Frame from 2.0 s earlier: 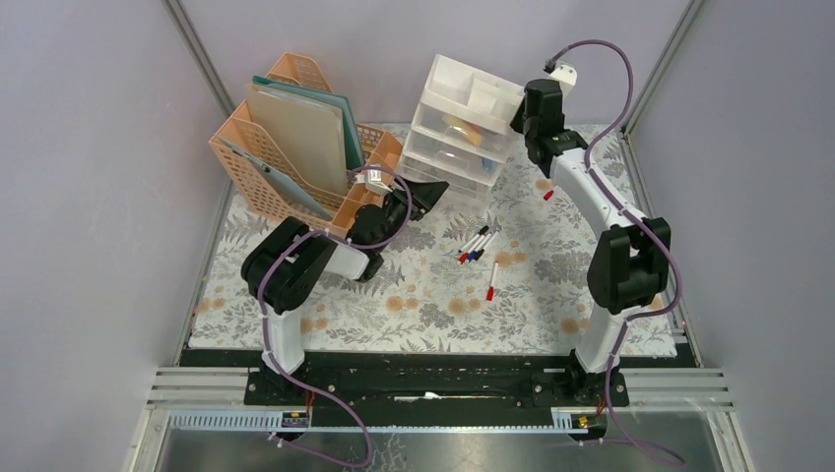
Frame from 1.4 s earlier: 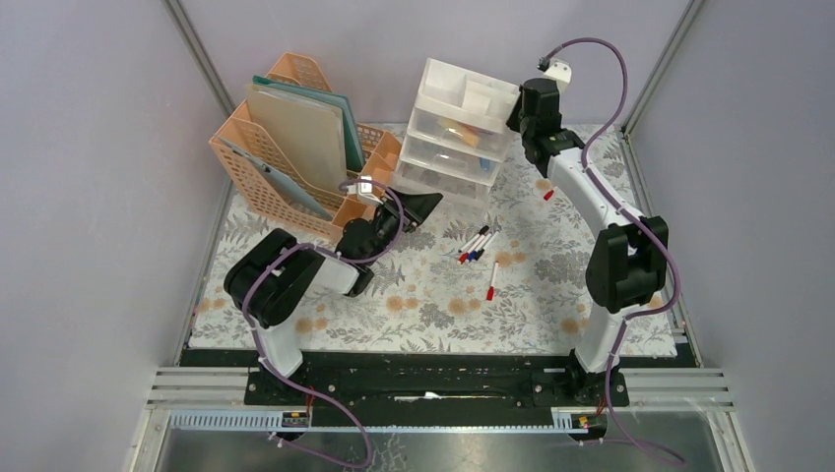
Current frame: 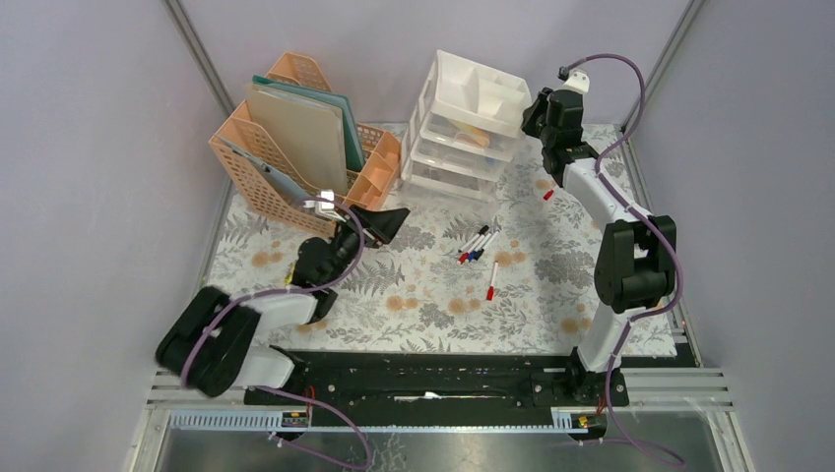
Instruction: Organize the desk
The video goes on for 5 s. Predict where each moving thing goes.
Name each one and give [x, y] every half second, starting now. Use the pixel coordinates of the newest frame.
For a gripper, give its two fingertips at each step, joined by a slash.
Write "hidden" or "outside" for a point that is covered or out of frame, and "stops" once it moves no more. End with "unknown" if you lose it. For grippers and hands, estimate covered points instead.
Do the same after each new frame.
white drawer organizer: [465, 124] [465, 126] [490, 125] [493, 122] stops
clear plastic drawer: [449, 193] [450, 196] [476, 189] stops
robot's left gripper: [394, 211]/[408, 208] [351, 219]/[374, 217] [352, 236]/[375, 232] [361, 239]/[383, 236] [404, 246]/[433, 253] [444, 270]/[474, 279] [475, 278]/[506, 284] [486, 281]/[504, 285] [493, 281]/[498, 282] [489, 281]/[495, 283] [482, 284]/[483, 285]
robot's right gripper: [528, 112]/[532, 113] [527, 112]/[530, 113] [538, 114]/[541, 115] [537, 112]/[541, 113] [524, 123]/[560, 118] [512, 218]/[537, 203] [529, 214]/[556, 202] stops

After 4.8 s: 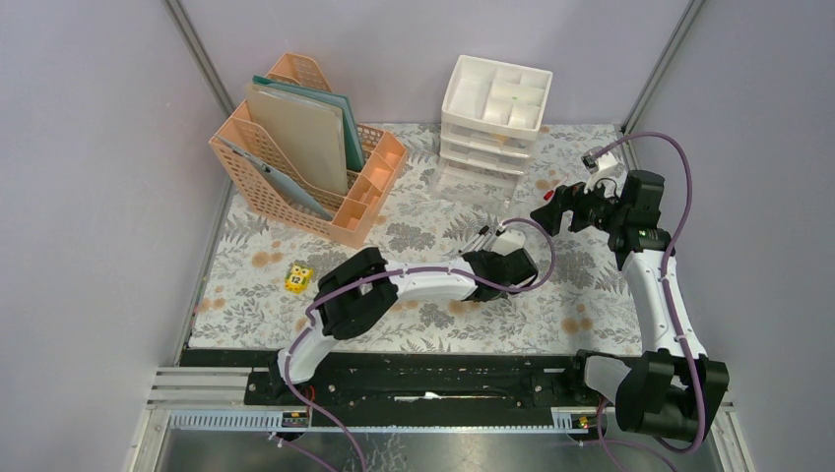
red-capped marker: hidden [458, 267] [445, 262] [435, 251] [442, 244] [449, 234] [452, 230] [450, 236] [448, 242] [469, 249] [482, 249]
robot's left gripper: [491, 282]/[492, 282] [467, 272]/[469, 272] [443, 268]/[444, 268] [433, 252]/[434, 252] [444, 244]/[445, 244] [451, 236]/[452, 237] [451, 231]/[452, 232] [452, 233]/[453, 234] [446, 244]/[447, 244] [471, 251]/[472, 252] [482, 251]/[483, 251]
robot's right gripper: [532, 213]/[560, 201] [524, 218]/[545, 206] [492, 240]/[499, 222] [481, 251]/[483, 231] [482, 255]/[483, 232] [496, 258]/[494, 233] [511, 234]/[509, 211] [513, 239]/[519, 216] [489, 252]/[491, 233] [478, 242]/[480, 230] [475, 239]/[475, 238]

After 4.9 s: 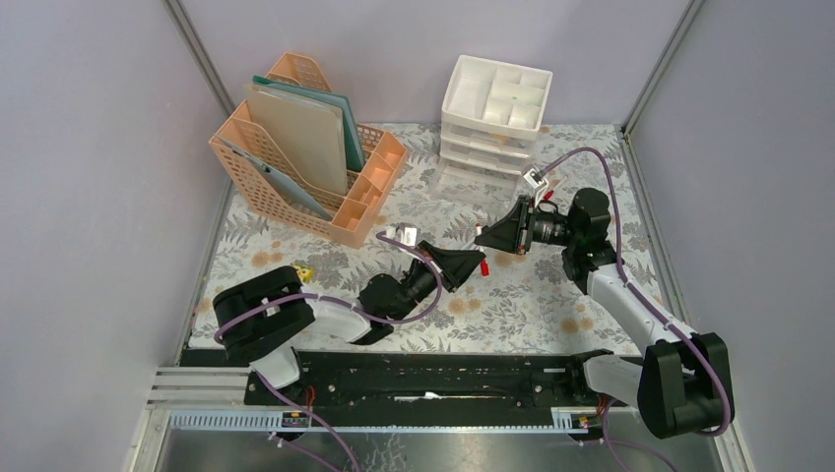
red-capped marker: [481, 252] [490, 231] [498, 190] [494, 180] stops
robot's left gripper: [482, 251]/[483, 251] [443, 243]/[462, 254] [380, 250]/[413, 262] [364, 252]/[399, 263] [364, 254]/[399, 264] [393, 241]/[427, 254] [452, 231]/[470, 238] [461, 236]/[469, 240] [461, 239]/[469, 243] [459, 239]/[469, 245] [460, 241]/[460, 241]
robot's right gripper: [474, 238]/[475, 238] [478, 228]/[478, 228] [493, 182]/[493, 182] [481, 168]/[482, 165] [472, 190]/[490, 165] [486, 251]/[501, 225] [505, 248]/[523, 224] stops

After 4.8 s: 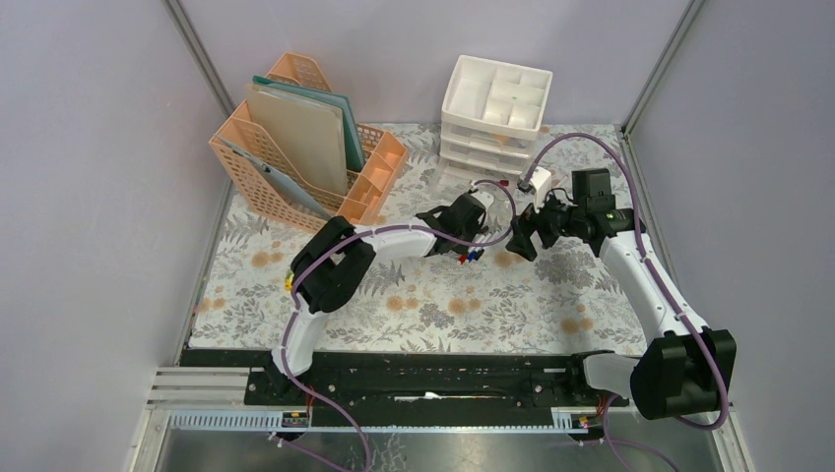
black-capped marker: hidden hidden [448, 243] [458, 249] [466, 253] [469, 253] hidden hidden [485, 185] stops
robot's left gripper: [460, 240]/[464, 243] [441, 250]/[441, 250] [444, 258]/[444, 258] [458, 260]/[458, 260] [468, 267]/[468, 267] [455, 266]/[465, 266] [383, 251]/[419, 256] [356, 261]/[393, 266] [356, 262]/[393, 267] [357, 262]/[393, 267] [398, 253]/[431, 263]
robot's right gripper: [507, 246]/[527, 221] [503, 249]/[520, 225] [481, 247]/[491, 240] [466, 245]/[472, 243] [463, 251]/[464, 250] [465, 249]/[465, 249] [484, 215]/[484, 215] [491, 169]/[491, 169] [485, 174]/[498, 157] [472, 208]/[487, 189] [498, 243]/[512, 224]

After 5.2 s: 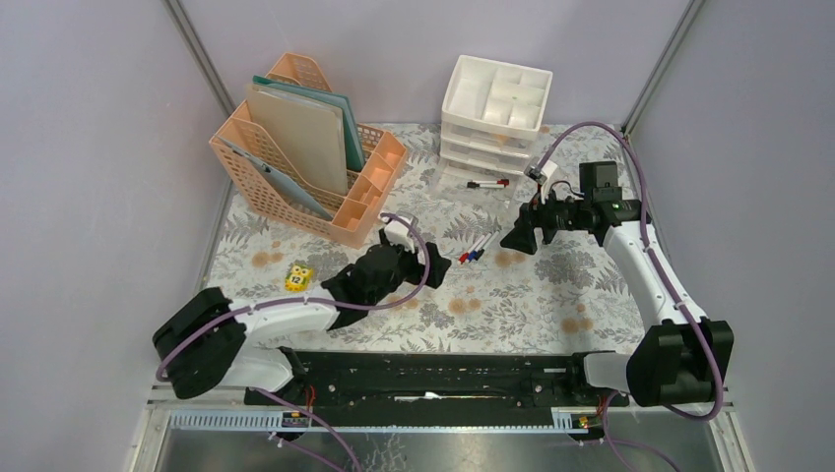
red-capped marker: [474, 248] [474, 248] [474, 248] [471, 247] [462, 243] [437, 263] [454, 265] [472, 269] [478, 267] [485, 248] [506, 187]
robot's left gripper: [418, 249]/[449, 260] [445, 233]/[467, 239] [461, 244]/[471, 247] [464, 245]/[469, 247] [458, 244]/[461, 245] [435, 265]/[435, 265] [456, 262]/[456, 262] [476, 268]/[476, 268] [479, 265]/[480, 266] [426, 249]/[456, 260] [373, 259]/[409, 268]
robot's right gripper: [501, 243]/[514, 224] [501, 243]/[514, 225] [501, 243]/[514, 225] [501, 243]/[514, 225] [501, 243]/[514, 225] [497, 248]/[508, 230] [488, 251]/[492, 237] [478, 250]/[479, 239] [473, 251]/[473, 251] [480, 235]/[480, 234] [498, 178]/[498, 178]

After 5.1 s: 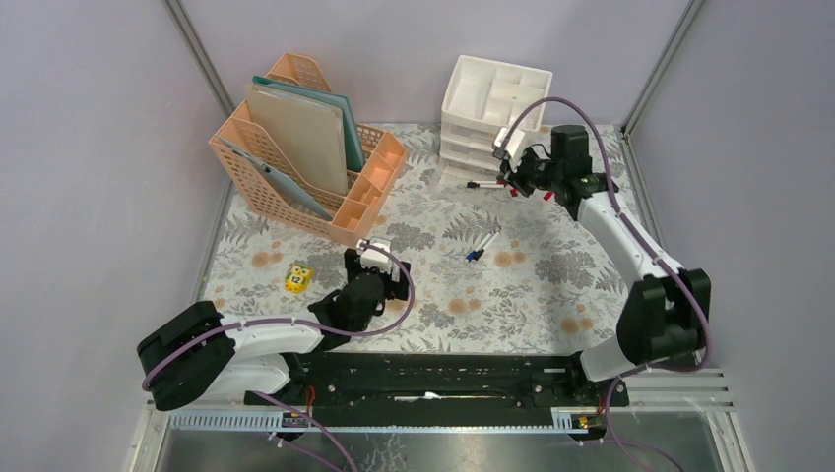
red-capped marker: [509, 177] hidden [462, 190] stops
blue-capped marker: [480, 246] [480, 246] [480, 246] [480, 246] [480, 246] hidden hidden hidden hidden hidden [441, 259]
robot's left gripper: [372, 260]/[408, 269] [368, 260]/[404, 268] [366, 261]/[401, 269] [364, 260]/[400, 267] [408, 250]/[440, 260] [447, 240]/[474, 247] [463, 242]/[477, 247] [467, 243]/[478, 248] [466, 245]/[467, 245] [439, 260]/[439, 260] [445, 264]/[445, 264]
robot's right gripper: [499, 175]/[499, 174] [484, 157]/[485, 155] [477, 172]/[489, 151] [478, 218]/[496, 190] [499, 236]/[518, 215] [501, 235]/[520, 213] [502, 234]/[522, 212] [504, 233]/[524, 212] [504, 233]/[524, 212] [499, 238]/[516, 218] [483, 248]/[489, 234]

